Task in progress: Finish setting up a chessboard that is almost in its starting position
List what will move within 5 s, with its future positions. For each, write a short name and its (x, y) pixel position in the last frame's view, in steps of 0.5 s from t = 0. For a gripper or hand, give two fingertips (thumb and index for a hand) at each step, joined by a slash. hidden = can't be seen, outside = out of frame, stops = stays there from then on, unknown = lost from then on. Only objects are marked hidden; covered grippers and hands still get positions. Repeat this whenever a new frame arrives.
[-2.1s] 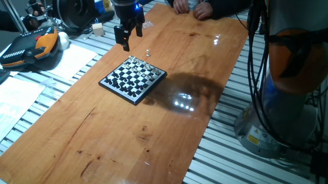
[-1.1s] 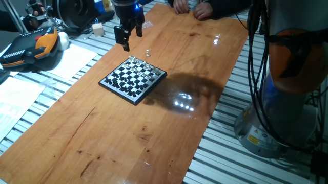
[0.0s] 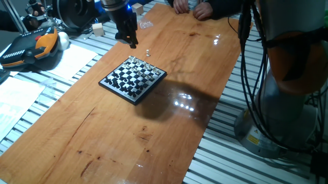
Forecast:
gripper: (133, 47)/(135, 43) (134, 45)/(134, 45) (134, 45)/(134, 45) (134, 45)/(134, 45) (134, 45)/(135, 44) (135, 47)/(136, 45) (140, 44)/(141, 42) (147, 43)/(148, 42) (153, 38)/(153, 37) (155, 35)/(156, 34) (153, 39)/(154, 38)

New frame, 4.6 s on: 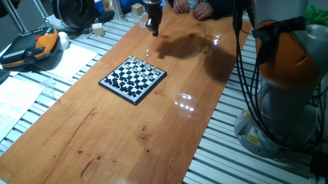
white chess piece: (148, 53) (148, 53) (148, 53) (148, 53) (148, 53) (148, 53) (148, 52) (149, 51) (149, 51) (146, 51) (140, 57)
gripper: (155, 35)/(156, 34) (152, 40)/(153, 39) (147, 45)/(150, 42) (145, 50)/(148, 46) (145, 52)/(148, 48) (147, 51)/(148, 50) (147, 49)/(149, 48) (148, 49)/(149, 48) (148, 49)/(149, 47) (144, 49)/(146, 48) (138, 55)/(139, 54)

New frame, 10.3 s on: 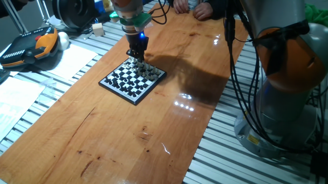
white chess piece: (142, 63) (142, 63) (150, 62) (190, 55) (192, 66) (180, 74) (170, 74) (169, 72) (168, 64) (155, 53) (155, 54)
human hand on the right: (194, 12)/(195, 17) (194, 12)/(195, 17) (194, 12)/(195, 17) (194, 12)/(195, 17) (194, 12)/(195, 17) (194, 12)/(195, 17) (192, 35)/(196, 41) (170, 60)/(175, 70) (167, 61)/(169, 65) (156, 50)/(155, 53) (164, 45)/(163, 48)
gripper: (140, 61)/(142, 60) (140, 61)/(142, 60) (140, 63)/(142, 61) (139, 62)/(143, 58) (140, 55)/(143, 52) (142, 52)/(146, 48) (145, 48)/(148, 45) stops

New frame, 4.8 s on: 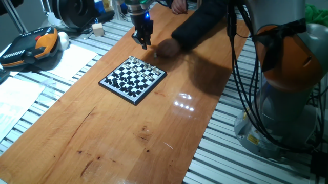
white chess piece: (155, 54) (155, 54) (155, 54) (155, 54) (155, 54) (155, 54) (155, 54) (151, 53) (144, 53) (142, 55) (141, 58)
human hand on the right: (156, 50)/(155, 53) (175, 37)/(175, 40) (193, 25)/(195, 28) (189, 27)/(192, 33) (171, 33)/(172, 43) (166, 34)/(165, 46) stops
gripper: (145, 48)/(148, 44) (145, 49)/(148, 46) (150, 48)/(153, 45) (150, 50)/(153, 46) (151, 52)/(153, 48) (152, 52)/(155, 49) (153, 52)/(154, 50) (149, 50)/(150, 49) (142, 49)/(143, 48) (140, 52)/(141, 51) (139, 55)/(140, 54)

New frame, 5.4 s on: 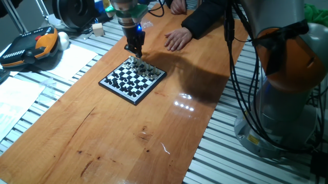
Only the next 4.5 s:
human hand on the right: (165, 35)/(165, 46) (165, 35)/(165, 46) (165, 35)/(165, 46) (165, 35)/(165, 46) (165, 35)/(165, 46) (165, 35)/(165, 46) (165, 35)/(165, 46) (165, 35)/(165, 46) (172, 30)/(172, 40) (206, 6)/(208, 11)

